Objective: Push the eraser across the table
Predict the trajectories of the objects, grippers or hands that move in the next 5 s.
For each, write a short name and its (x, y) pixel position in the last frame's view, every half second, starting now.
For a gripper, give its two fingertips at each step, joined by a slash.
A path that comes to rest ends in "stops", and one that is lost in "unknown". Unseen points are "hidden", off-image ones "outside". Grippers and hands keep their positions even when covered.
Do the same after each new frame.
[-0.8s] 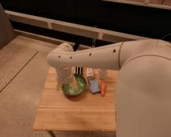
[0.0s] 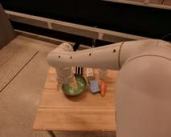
robot's right gripper: (59, 90)/(76, 88) (59, 90)/(76, 88) (62, 88)/(74, 87) (71, 73)/(73, 73) (73, 71)/(74, 71) (78, 68)/(79, 67) (78, 66)/(79, 66) (78, 66)/(79, 66) (83, 65)/(84, 64) (82, 66)/(82, 66) (81, 70)/(82, 70)

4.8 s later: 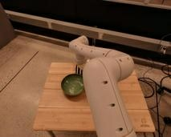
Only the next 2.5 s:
robot's right gripper: (81, 69)/(82, 68) (81, 71)/(82, 71) (79, 73)/(79, 72) (80, 73)/(80, 73) (79, 72)/(80, 72) (79, 72)/(80, 72)

